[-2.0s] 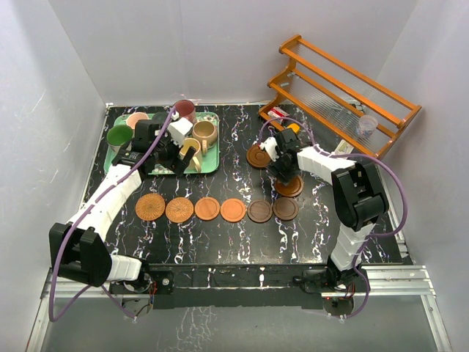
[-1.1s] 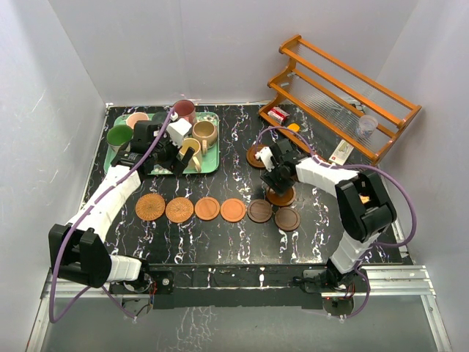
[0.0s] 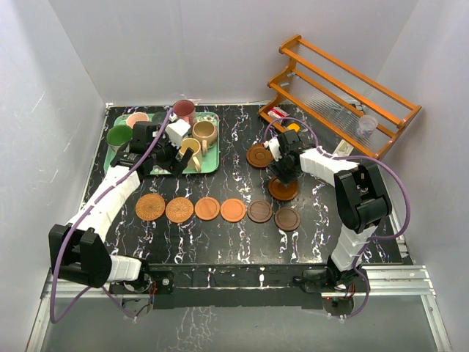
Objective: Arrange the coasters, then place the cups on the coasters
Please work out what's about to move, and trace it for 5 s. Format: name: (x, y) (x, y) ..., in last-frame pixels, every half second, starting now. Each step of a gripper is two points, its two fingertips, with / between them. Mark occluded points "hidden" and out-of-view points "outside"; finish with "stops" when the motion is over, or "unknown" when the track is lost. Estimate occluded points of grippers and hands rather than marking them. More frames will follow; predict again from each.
brown ringed coaster: (259, 155) (259, 155) (259, 155) hidden (259, 155) hidden (260, 156) (260, 156) (254, 167) (256, 180) (256, 186)
robot's left gripper: (166, 149)/(187, 165) (166, 150)/(187, 166) (164, 148)/(185, 163) (160, 146)/(182, 160) stops
robot's right gripper: (286, 183)/(297, 174) (282, 178)/(294, 167) (262, 184)/(271, 173) (258, 197)/(265, 185) (258, 203)/(264, 191) (258, 196)/(265, 184) (256, 157)/(266, 147) (256, 161)/(267, 152) (256, 174)/(265, 165) (261, 188)/(269, 178) (264, 191)/(272, 181)

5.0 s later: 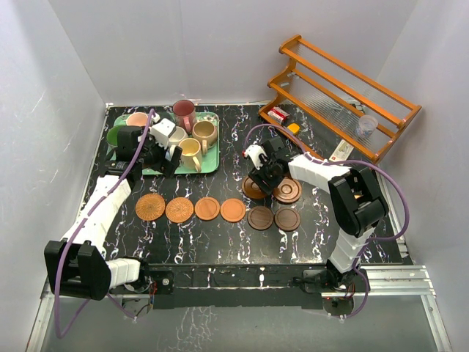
robot's left gripper: (157, 149)/(179, 163) (159, 151)/(180, 166) (170, 162)/(187, 178) (200, 177)/(210, 197) (216, 187)/(223, 203) (218, 193)/(221, 204) (212, 202)/(215, 211) (206, 200)/(210, 213) (213, 193)/(217, 212) (176, 185)/(185, 204) (176, 187)/(183, 206)
robot's right gripper: (264, 191)/(272, 181) (266, 192)/(274, 182) (266, 194)/(275, 183) (275, 178)/(286, 168) (284, 174)/(296, 166) (283, 175)/(295, 167) (283, 176)/(295, 167) (283, 177)/(295, 168) stops

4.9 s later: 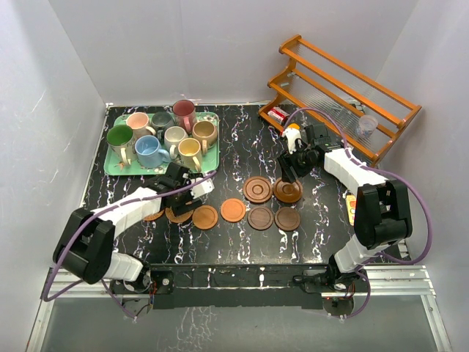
woven rattan coaster: (180, 210) (190, 199) (206, 192) (219, 192) (227, 191) (227, 191) (227, 191) (227, 191) (227, 191) hidden hidden
robot's left gripper: (175, 188)/(183, 207) (185, 175)/(193, 194) (209, 168)/(215, 187) (226, 170)/(232, 189) (225, 170)/(232, 189) (226, 170)/(232, 188) (226, 169)/(232, 188) (226, 169)/(232, 188) (230, 171)/(235, 190) (234, 195)/(236, 215) (234, 200)/(234, 221)

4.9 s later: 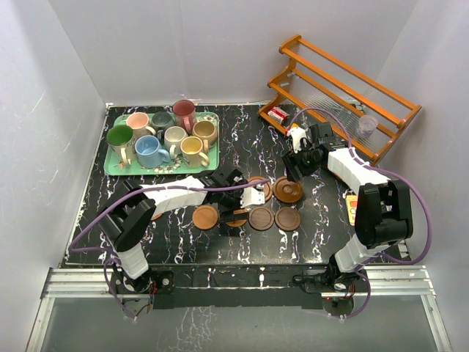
robot's left gripper: (234, 200)/(235, 220) (228, 205)/(228, 226) (225, 202)/(226, 223) (225, 202)/(225, 223) (228, 195)/(229, 216) (216, 183)/(222, 204) (213, 179)/(220, 200) (212, 178)/(219, 199) (197, 177)/(206, 197) (191, 198)/(197, 218) (190, 197)/(195, 217)
robot's right gripper: (288, 179)/(301, 170) (289, 180)/(302, 171) (289, 180)/(302, 171) (289, 180)/(302, 171) (288, 183)/(301, 173) (291, 211)/(302, 198) (298, 216)/(309, 203) (300, 215)/(311, 202) (288, 199)/(300, 185) stops

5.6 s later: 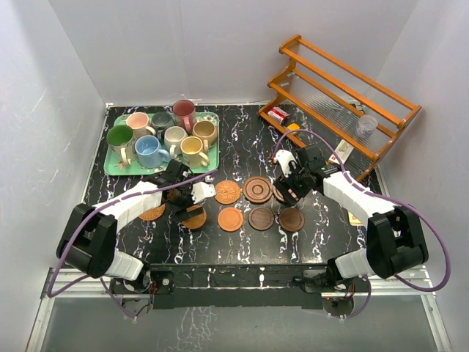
robot's left gripper: (180, 198)/(186, 218) (181, 203)/(186, 223) (187, 205)/(192, 224) (193, 206)/(199, 225) (197, 208)/(202, 227) (197, 205)/(202, 224) (183, 199)/(188, 220) (171, 216)/(173, 237) (174, 214)/(176, 233) (177, 214)/(179, 230) (181, 215)/(183, 231)

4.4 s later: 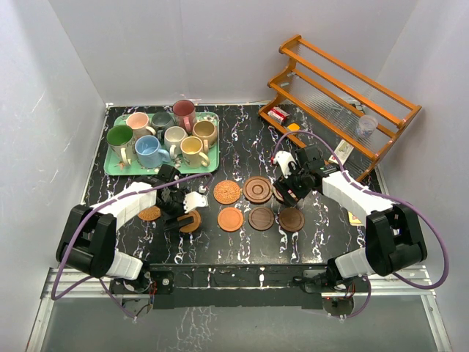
woven rattan coaster: (150, 207) (150, 207) (150, 207) (150, 207) (150, 207) (150, 207) (155, 204) (167, 199) (188, 193) (197, 194) (197, 194)
robot's left gripper: (176, 213)/(178, 230) (180, 215)/(182, 231) (182, 214)/(185, 233) (180, 200)/(188, 220) (149, 188)/(167, 200) (131, 187)/(154, 197) (133, 194)/(153, 205) (153, 182)/(170, 197) (180, 177)/(194, 194) (187, 178)/(201, 195) (186, 178)/(200, 195)
robot's right gripper: (286, 201)/(297, 188) (285, 201)/(297, 188) (286, 201)/(297, 188) (282, 187)/(295, 174) (286, 177)/(304, 164) (290, 172)/(312, 158) (289, 174)/(310, 161) (291, 173)/(312, 161) (293, 174)/(314, 161) (294, 175)/(316, 163) (296, 174)/(318, 163)

